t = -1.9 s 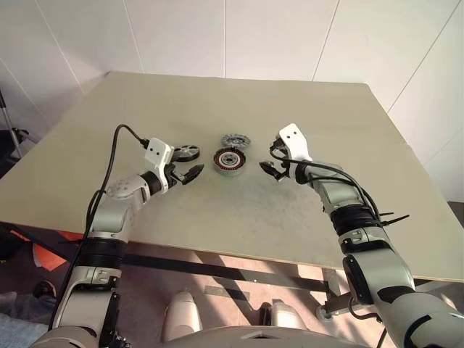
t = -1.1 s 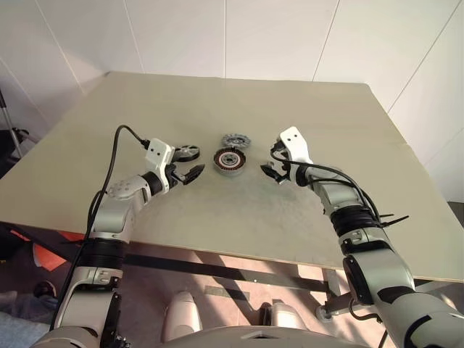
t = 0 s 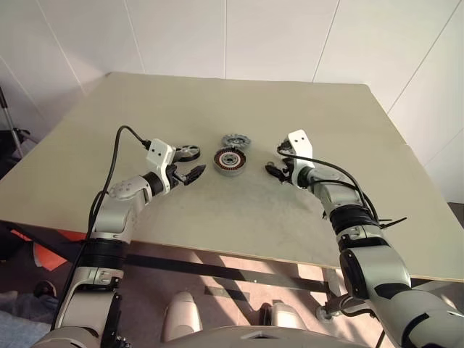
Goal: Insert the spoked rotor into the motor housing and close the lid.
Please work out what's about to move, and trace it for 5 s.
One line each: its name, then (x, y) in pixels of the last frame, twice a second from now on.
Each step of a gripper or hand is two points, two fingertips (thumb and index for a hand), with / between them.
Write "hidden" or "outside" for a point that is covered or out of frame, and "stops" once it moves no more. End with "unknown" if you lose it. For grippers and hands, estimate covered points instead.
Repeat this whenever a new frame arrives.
small metal ring: (270, 165) (272, 164) (274, 168) (276, 173) (291, 185) (315, 201) hidden (323, 205) hidden hidden hidden
left gripper: (206, 165)/(184, 152) (206, 165)/(183, 152) (206, 166)/(184, 152) (206, 166)/(184, 153) (207, 168)/(185, 155) (210, 171)/(189, 158) (210, 173)/(190, 159) (210, 171)/(191, 156) (208, 172)/(188, 157) stops
right gripper: (265, 167)/(280, 152) (270, 165)/(273, 161) (272, 170)/(275, 166) (274, 175)/(277, 170) (289, 188)/(292, 183) (314, 205)/(318, 199) (313, 202)/(321, 190) (265, 182)/(274, 163) (225, 172)/(232, 150) (223, 172)/(229, 152) (229, 173)/(233, 156)
human hand: outside outside outside outside outside (403, 114)/(399, 125) (397, 119)/(400, 130) (420, 132)/(417, 139) (442, 138)/(432, 142) (436, 133)/(425, 136) (425, 128)/(415, 132)

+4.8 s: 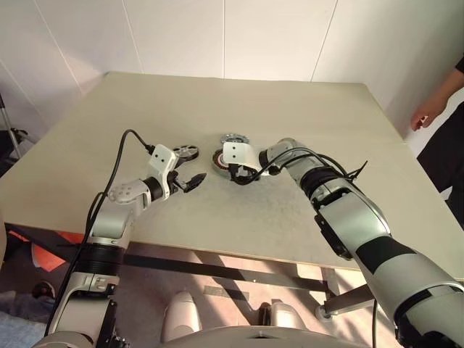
small metal ring: hidden hidden hidden hidden hidden hidden (323, 205) (323, 205) (323, 203) (291, 183) (263, 176)
motor housing with copper coils: (230, 162) (230, 161) (231, 160) (245, 168) (255, 179) (260, 184) stops
round gray motor lid: (236, 141) (236, 140) (235, 139) (249, 146) (262, 155) (268, 159) stops
left gripper: (207, 173)/(186, 159) (206, 173)/(185, 159) (205, 173)/(185, 159) (209, 174)/(188, 160) (212, 175)/(191, 161) stops
right gripper: (229, 173)/(233, 156) (229, 172)/(233, 156) (229, 171)/(233, 157) (244, 182)/(249, 165) (255, 194)/(260, 174) (257, 194)/(263, 167) (287, 199)/(300, 178) (313, 208)/(329, 194) (318, 205)/(326, 198) (289, 184)/(293, 179) (261, 178)/(265, 173)

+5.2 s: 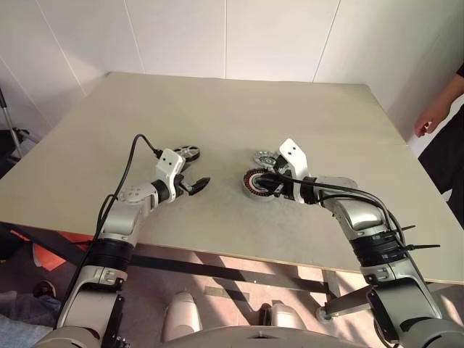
spoked rotor: (186, 153) (186, 153) (186, 153) (186, 153) (186, 153) (186, 153) (186, 153) (187, 153) (189, 154) (206, 155) (242, 160)
left gripper: (210, 178)/(191, 164) (210, 177)/(190, 164) (210, 177)/(190, 164) (208, 177)/(188, 164) (207, 177)/(187, 164) (203, 174)/(182, 162) (190, 163)/(178, 161) (186, 152)/(182, 157) (184, 151)/(182, 156) (197, 151)/(196, 156) (231, 155)/(231, 160)
right gripper: (256, 182)/(260, 177) (253, 182)/(260, 173) (253, 181)/(259, 170) (255, 177)/(258, 170) (253, 179)/(256, 175) (253, 167)/(256, 163) (255, 158)/(258, 154) (256, 158)/(259, 154) (257, 159)/(260, 154) (285, 157)/(288, 153) (314, 161)/(317, 157)

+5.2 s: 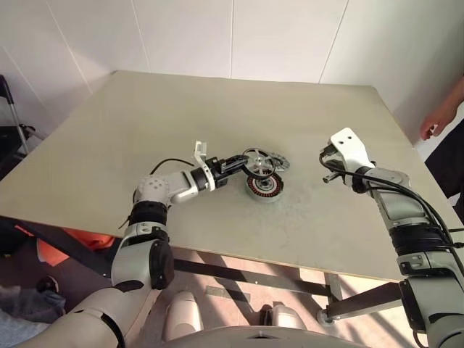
spoked rotor: (258, 164) (270, 181) (268, 181) (265, 183) (265, 183) (265, 183) (265, 183) (264, 183) (263, 183) (264, 182) (263, 176)
left gripper: (248, 157)/(247, 162) (261, 173)/(259, 178) (256, 164)/(252, 173) (232, 147)/(226, 154) (218, 147)/(214, 153) (213, 146)/(208, 152) (207, 148)/(203, 154) (206, 147)/(202, 155) (207, 150)/(203, 157) (207, 152)/(202, 158) (205, 156)/(201, 163)
right gripper: (321, 165)/(324, 160) (321, 168)/(324, 164) (318, 164)/(321, 160) (299, 154)/(302, 151) (268, 177)/(271, 172) (271, 176)/(274, 170) (269, 183)/(272, 176) (270, 188)/(274, 179) (270, 188)/(274, 178) (274, 198)/(275, 174) (266, 190)/(269, 170)
human hand: (435, 136)/(424, 140) (437, 133)/(428, 133) (433, 134)/(424, 140) (432, 135)/(423, 139) (432, 136)/(423, 141) (435, 137)/(425, 142) (434, 136)/(424, 140) (433, 137)/(423, 142) (431, 139)/(421, 143) (427, 141)/(416, 146) (419, 134)/(408, 139)

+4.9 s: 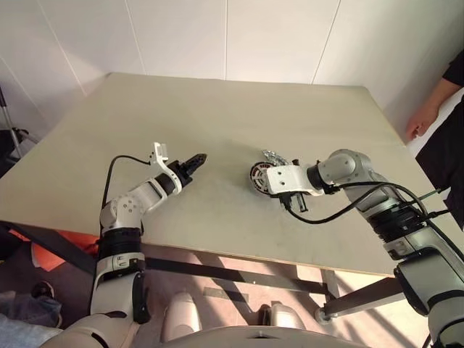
motor housing with copper coils: (267, 179) (249, 169) (249, 174) (246, 177) stops
round gray motor lid: (277, 159) (283, 174) (286, 181) (281, 177) (281, 177) (281, 176) (280, 173) (273, 161) (246, 169) stops
spoked rotor: (266, 178) (251, 165) (249, 170) (246, 174) (246, 174) (246, 174) (246, 174) (246, 174) hidden hidden hidden
left gripper: (207, 154)/(203, 161) (196, 163)/(194, 170) (185, 168)/(182, 175) (197, 163)/(194, 170) (225, 154)/(220, 161) (240, 153)/(234, 159) (234, 157)/(229, 162) (233, 161)/(228, 167) (227, 161)/(222, 167) (211, 156)/(206, 162) (211, 161)/(206, 167)
right gripper: (272, 194)/(274, 172) (242, 173)/(249, 164) (236, 173)/(239, 163) (225, 145)/(228, 141) (316, 159)/(318, 155) (300, 186)/(291, 171) (280, 186)/(272, 169) (268, 161)/(267, 149) (241, 146)/(240, 142) (236, 154)/(239, 147) (223, 175)/(243, 157)
human hand: (420, 135)/(409, 141) (414, 130)/(405, 134) (427, 133)/(417, 138) (429, 136)/(419, 140) (429, 136)/(419, 140) (427, 137)/(417, 141) (428, 137)/(418, 141) (426, 135)/(416, 139) (428, 136)/(418, 141) (430, 136)/(420, 140) (426, 134)/(416, 138)

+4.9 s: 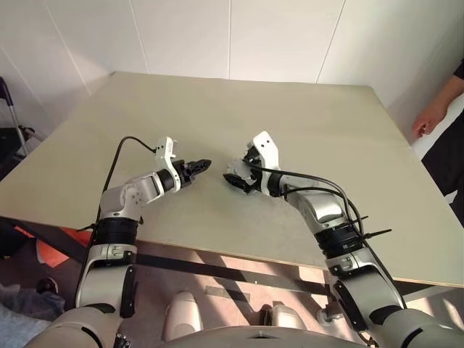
round gray motor lid: (244, 170) (245, 171) (245, 171) (245, 171) (246, 173) (247, 175) (249, 175) (252, 175) stops
left gripper: (212, 161)/(207, 167) (210, 161)/(205, 167) (208, 161)/(204, 167) (207, 161)/(202, 167) (206, 161)/(202, 167) (206, 161)/(202, 167) (206, 161)/(202, 167) (207, 162)/(202, 168) (207, 162)/(202, 168) (231, 142)/(226, 149) (235, 173)/(230, 178)
right gripper: (223, 175)/(243, 157) (226, 174)/(246, 158) (230, 173)/(249, 158) (234, 171)/(252, 159) (235, 175)/(252, 161) (237, 177)/(254, 162) (239, 178)/(255, 164) stops

